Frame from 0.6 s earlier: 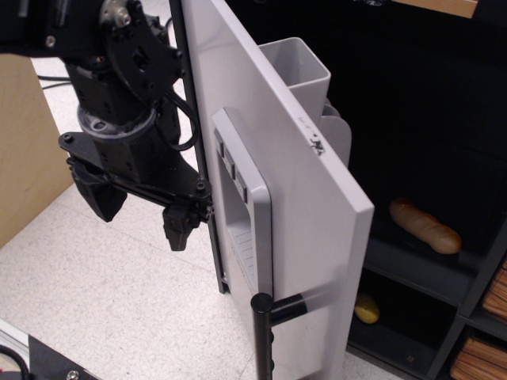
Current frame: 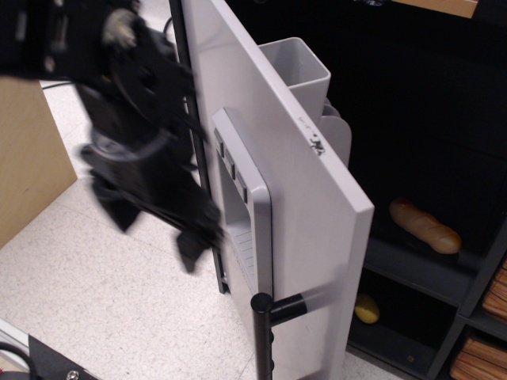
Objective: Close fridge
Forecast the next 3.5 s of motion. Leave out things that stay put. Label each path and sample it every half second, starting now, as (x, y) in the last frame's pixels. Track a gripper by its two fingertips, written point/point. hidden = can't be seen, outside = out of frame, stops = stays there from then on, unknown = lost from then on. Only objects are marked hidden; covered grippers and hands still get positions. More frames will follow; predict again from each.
grey toy fridge door: (277, 204) (296, 203) (314, 202) (333, 192) (339, 177) (341, 164) (345, 157) (346, 154)
black robot gripper: (124, 231)/(190, 272) (196, 236)/(256, 282) (267, 240)/(323, 293) (325, 228)/(382, 278) (362, 206)/(423, 247) (391, 186)/(453, 221) (404, 178)/(465, 211) (408, 177)/(467, 209)

